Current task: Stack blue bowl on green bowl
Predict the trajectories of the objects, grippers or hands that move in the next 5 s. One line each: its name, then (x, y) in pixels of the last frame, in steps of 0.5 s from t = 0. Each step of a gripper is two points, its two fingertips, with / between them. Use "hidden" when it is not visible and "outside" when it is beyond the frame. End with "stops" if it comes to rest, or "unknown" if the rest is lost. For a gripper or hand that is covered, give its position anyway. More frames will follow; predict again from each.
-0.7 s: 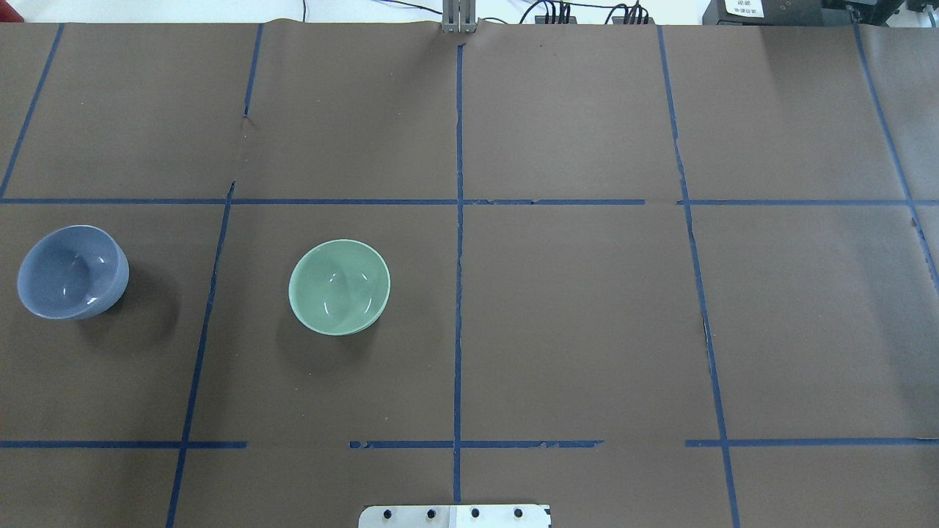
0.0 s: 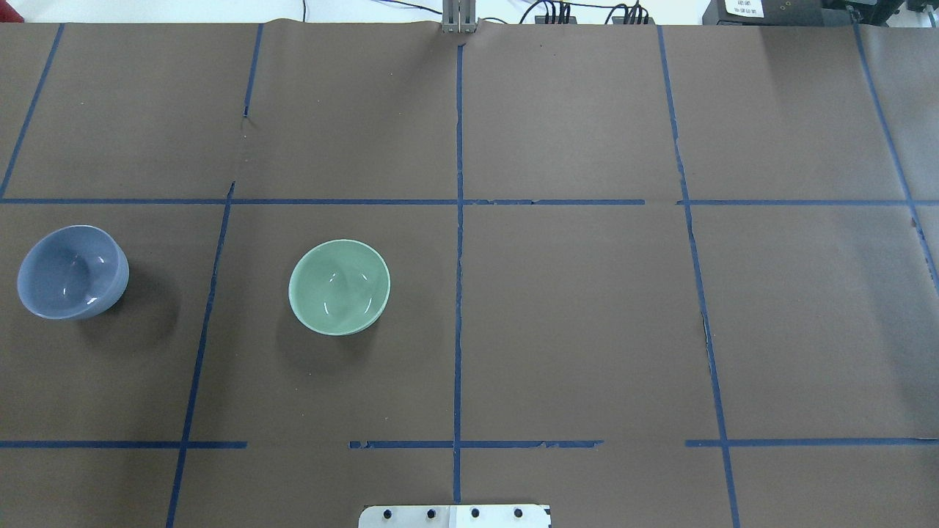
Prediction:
blue bowl: (73, 273) (73, 273) (73, 273) (75, 272) (78, 272) (86, 269) (161, 231) (276, 246) (304, 263) (333, 279) (340, 284)
robot's left gripper: outside outside outside outside/(44, 266) (28, 273)/(46, 272) (38, 265)/(41, 265) (82, 235)/(84, 234) (239, 271)/(242, 270) (286, 296)/(289, 295) (292, 300)/(294, 299) (293, 309)/(295, 308)

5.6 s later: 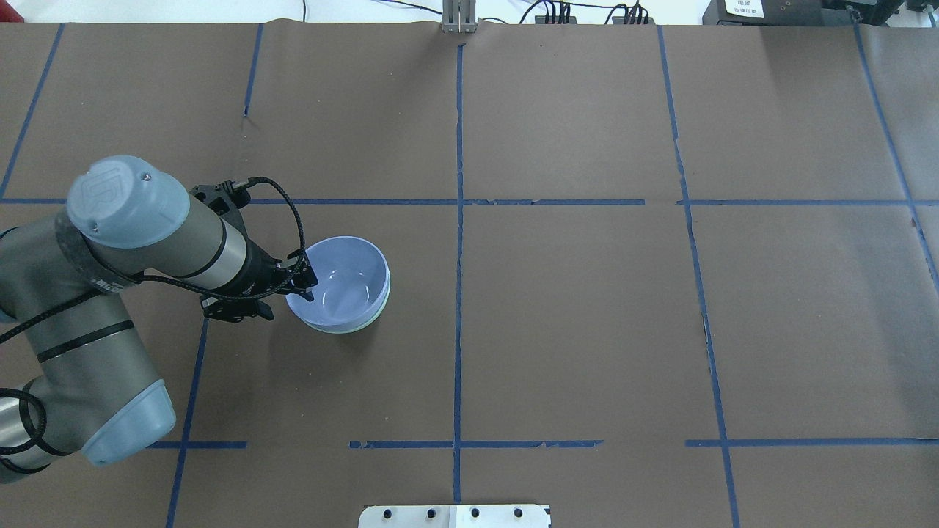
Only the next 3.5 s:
robot's left gripper: (273, 309)/(306, 295) (196, 262)/(255, 247) outside/(58, 233) outside outside outside outside outside

